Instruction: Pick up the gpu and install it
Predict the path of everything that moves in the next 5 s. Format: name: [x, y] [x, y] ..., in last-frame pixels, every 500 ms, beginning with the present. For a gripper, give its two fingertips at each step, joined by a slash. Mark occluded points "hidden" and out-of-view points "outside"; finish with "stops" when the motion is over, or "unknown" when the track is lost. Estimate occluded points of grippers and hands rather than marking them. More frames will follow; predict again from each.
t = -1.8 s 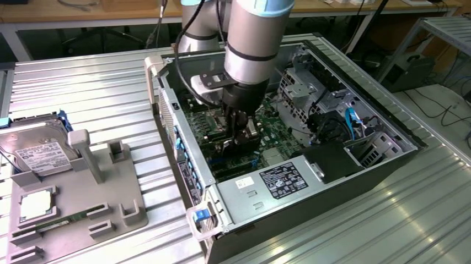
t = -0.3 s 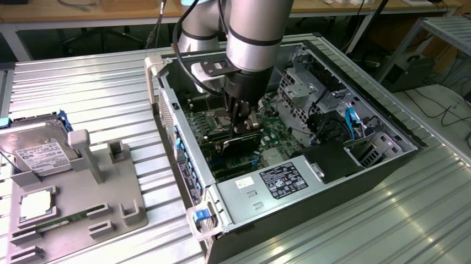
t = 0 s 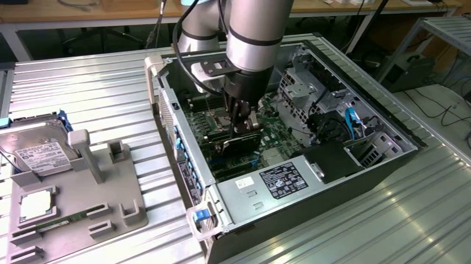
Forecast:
gripper: [235, 134]/[235, 134] [235, 134]/[235, 134] [233, 134]/[233, 135] [227, 136]/[227, 136] [220, 138]/[220, 138] [216, 139]/[216, 140] [215, 141]/[215, 141] [215, 142]/[215, 142] [215, 143]/[215, 143] [215, 145]/[215, 145] [215, 147]/[215, 147]

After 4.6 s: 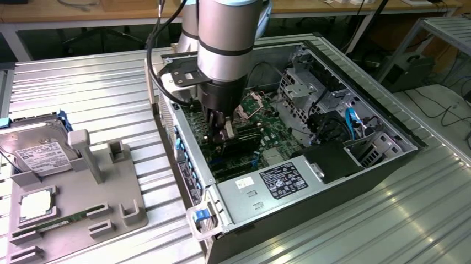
gripper: [215, 145]/[215, 145] [215, 147]/[215, 148] [214, 148]/[214, 148] [214, 145]/[214, 145] [214, 142]/[214, 142] [214, 140]/[214, 141] [210, 141]/[211, 141] [205, 142]/[205, 142] [202, 142]/[202, 142] stops

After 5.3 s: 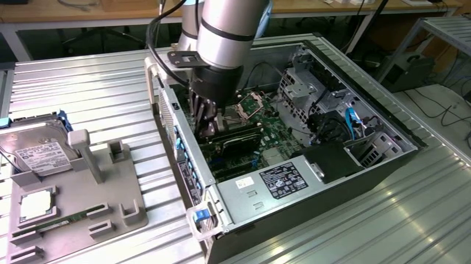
gripper: [199, 141]/[199, 141] [197, 141]/[197, 141] [196, 140]/[196, 141] [195, 141]/[195, 142] [196, 142]/[197, 142] [201, 142]/[202, 142] [202, 145]/[202, 145] [202, 148]/[202, 148] [202, 152]/[202, 152] [201, 155]/[202, 156] [201, 159]/[201, 159]

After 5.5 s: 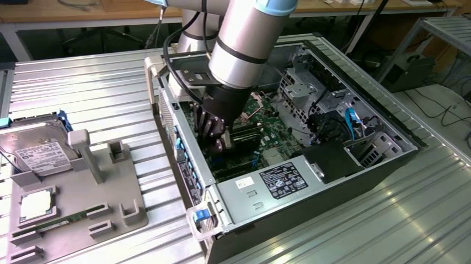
gripper: [200, 156]/[200, 157] [199, 157]/[199, 157] [202, 157]/[202, 157] [203, 155]/[203, 155] [203, 151]/[203, 151] [203, 146]/[203, 146] [204, 142]/[205, 143] [209, 141]/[209, 141] stops

